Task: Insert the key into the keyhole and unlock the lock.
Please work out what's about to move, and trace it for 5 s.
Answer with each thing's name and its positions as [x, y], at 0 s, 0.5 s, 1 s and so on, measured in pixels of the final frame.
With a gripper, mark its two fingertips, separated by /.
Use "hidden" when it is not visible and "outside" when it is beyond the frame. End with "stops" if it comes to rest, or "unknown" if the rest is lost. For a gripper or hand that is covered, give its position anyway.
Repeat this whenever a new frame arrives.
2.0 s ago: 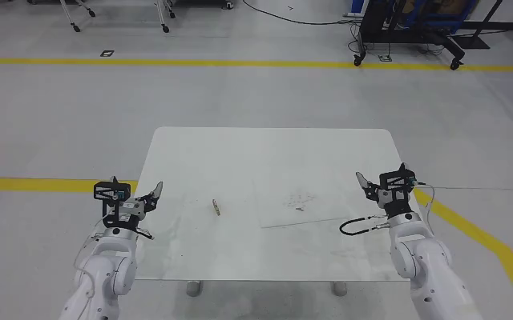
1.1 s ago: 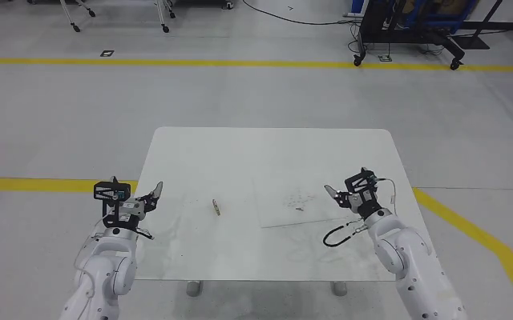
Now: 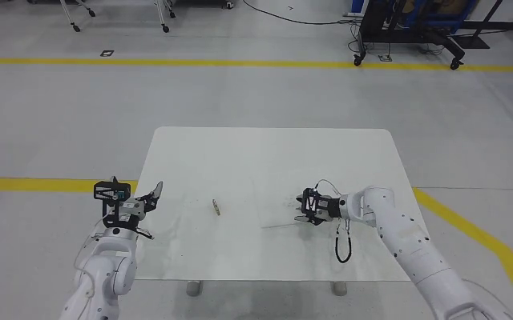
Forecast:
small silver key: [300, 209] [300, 209] [298, 202] [295, 196] [294, 191] [294, 190] [294, 190] [294, 190] [294, 190] [296, 187] [302, 185]
white sheet of paper: [299, 199] [300, 199] [300, 193] [300, 187] [301, 182] [301, 181] [301, 181] [301, 181] [301, 181] [301, 184] [301, 187]
robot's left gripper: [116, 178]/[167, 184] [116, 178]/[167, 184] [116, 178]/[167, 184] [116, 178]/[167, 184] [116, 178]/[167, 184] [117, 177]/[169, 186] [232, 158]/[259, 197] [257, 165]/[275, 202] [255, 168]/[276, 202] [256, 170]/[277, 203] [225, 135]/[258, 167]
robot's right gripper: [295, 222]/[298, 199] [296, 216]/[297, 205] [296, 205]/[296, 205] [293, 198]/[293, 198] [292, 190]/[292, 190] [292, 191]/[292, 191] [292, 191]/[292, 191] [292, 191]/[292, 191] [292, 191]/[292, 191] [295, 185]/[295, 184] [300, 182]/[300, 181]

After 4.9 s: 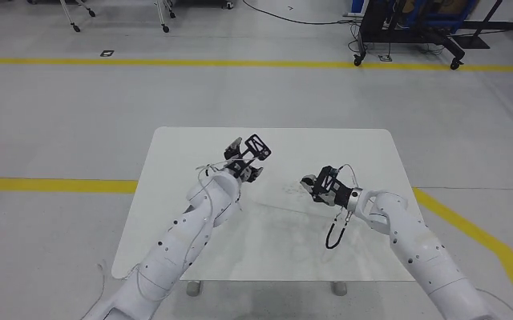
small silver key: [302, 185] [299, 179] [293, 170] [290, 161] [287, 156] [284, 155] [283, 156] [281, 158] [277, 162] [283, 184] [285, 192]
robot's left gripper: [235, 140]/[264, 173] [227, 136]/[258, 169] [230, 138]/[261, 170] [245, 148]/[263, 153] [273, 157]/[283, 158] [280, 158]/[285, 158] [284, 160]/[284, 160] [282, 158]/[282, 158] [278, 160]/[278, 160] [282, 189]/[282, 190] [285, 194]/[285, 194]
robot's right gripper: [300, 182]/[300, 181] [295, 168]/[295, 168] [296, 158]/[296, 158] [299, 148]/[299, 148] [289, 152]/[289, 152] [286, 149]/[286, 149] [287, 151]/[287, 151] [291, 152]/[286, 153] [298, 157]/[293, 155] [293, 184]/[294, 171] [286, 192]/[285, 182]

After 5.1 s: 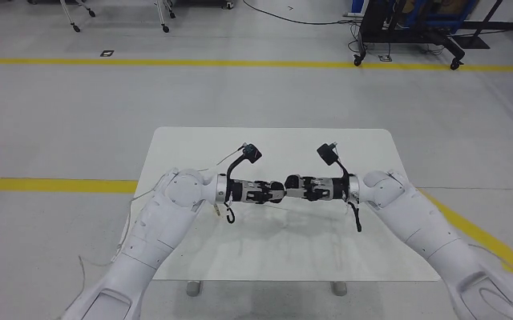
small silver key: [285, 193] [286, 192] [286, 192] [288, 189] [291, 185] stops
robot's left gripper: [286, 195]/[286, 195] [285, 193]/[285, 193] [285, 194]/[285, 194] [278, 182]/[286, 189] [266, 171]/[283, 189] [232, 170]/[254, 190] [194, 188]/[231, 206] [200, 205]/[237, 216] [200, 202]/[232, 209] [211, 203]/[226, 206] [219, 205]/[219, 205]
robot's right gripper: [286, 193]/[285, 184] [289, 193]/[288, 187] [286, 193]/[286, 193] [290, 190]/[290, 189] [295, 186]/[295, 186] stops

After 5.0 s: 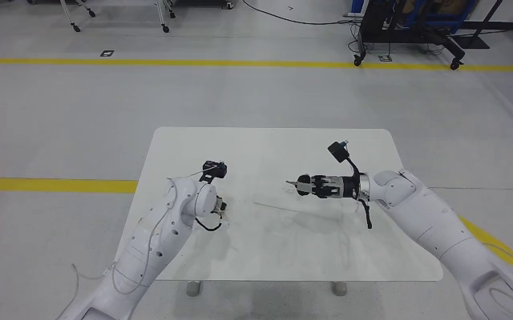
small silver key: [293, 183] [293, 183] [293, 183] [284, 169] [278, 164] [282, 162] [279, 165] [277, 164] [276, 162] [274, 165] [272, 167]
brass padlock: [221, 210] [229, 193] [237, 175] [253, 165] [258, 162] [266, 155] stops
robot's left gripper: [219, 205]/[219, 205] [237, 185]/[237, 185] [234, 166]/[234, 166] [260, 159]/[260, 159] [260, 150]/[260, 150] [270, 150]/[270, 149] stops
robot's right gripper: [295, 186]/[295, 186] [295, 186]/[295, 186] [295, 186]/[295, 186] [286, 173]/[286, 173] [282, 166]/[281, 166] [282, 166]/[282, 166] [282, 166]/[282, 166] [276, 166]/[276, 166] [275, 164]/[275, 164] [273, 167]/[273, 167] [270, 169]/[270, 169]

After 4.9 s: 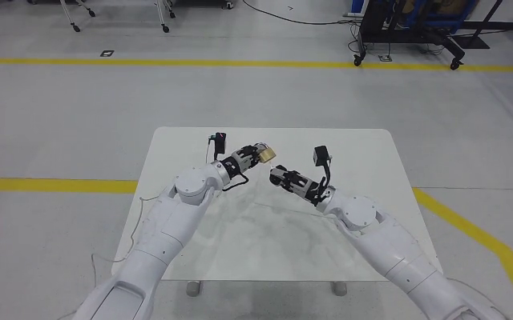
small silver key: [272, 167] [273, 166] [273, 163] [272, 162] [272, 161] [272, 161] [272, 160] [271, 163] [269, 166] [274, 173] [297, 191]
brass padlock: [266, 153] [268, 155] [269, 155] [267, 155] [267, 153] [268, 152] [269, 151] [268, 154] [268, 156] [272, 163] [290, 183]
robot's left gripper: [267, 147]/[267, 146] [269, 149]/[269, 148] [270, 150]/[270, 149] [269, 149]/[269, 149] [268, 143]/[268, 143] [270, 142]/[270, 142] [272, 144]/[272, 144] [275, 146]/[275, 146] [272, 143]/[272, 142] [274, 153]/[274, 153] [289, 180]/[289, 180]
robot's right gripper: [271, 169]/[271, 169] [271, 167]/[271, 168] [272, 163]/[272, 164] [273, 158]/[273, 171] [285, 152]/[272, 178] [275, 157]/[262, 176] [273, 155]/[267, 164] [273, 157]/[273, 157] [279, 154]/[277, 156] [336, 131]/[310, 155] [361, 124]/[334, 147]

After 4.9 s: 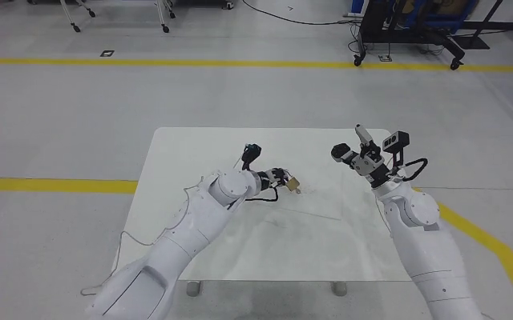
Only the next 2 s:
brass padlock: [291, 182] [288, 188] stops
robot's left gripper: [288, 175]/[289, 175] [284, 185]/[289, 182] [267, 167]/[290, 149] [256, 132]/[288, 137] [236, 121]/[274, 127]
robot's right gripper: [361, 124]/[334, 147] [361, 124]/[334, 148] [361, 124]/[334, 148] [361, 124]/[334, 148] [402, 110]/[372, 129]

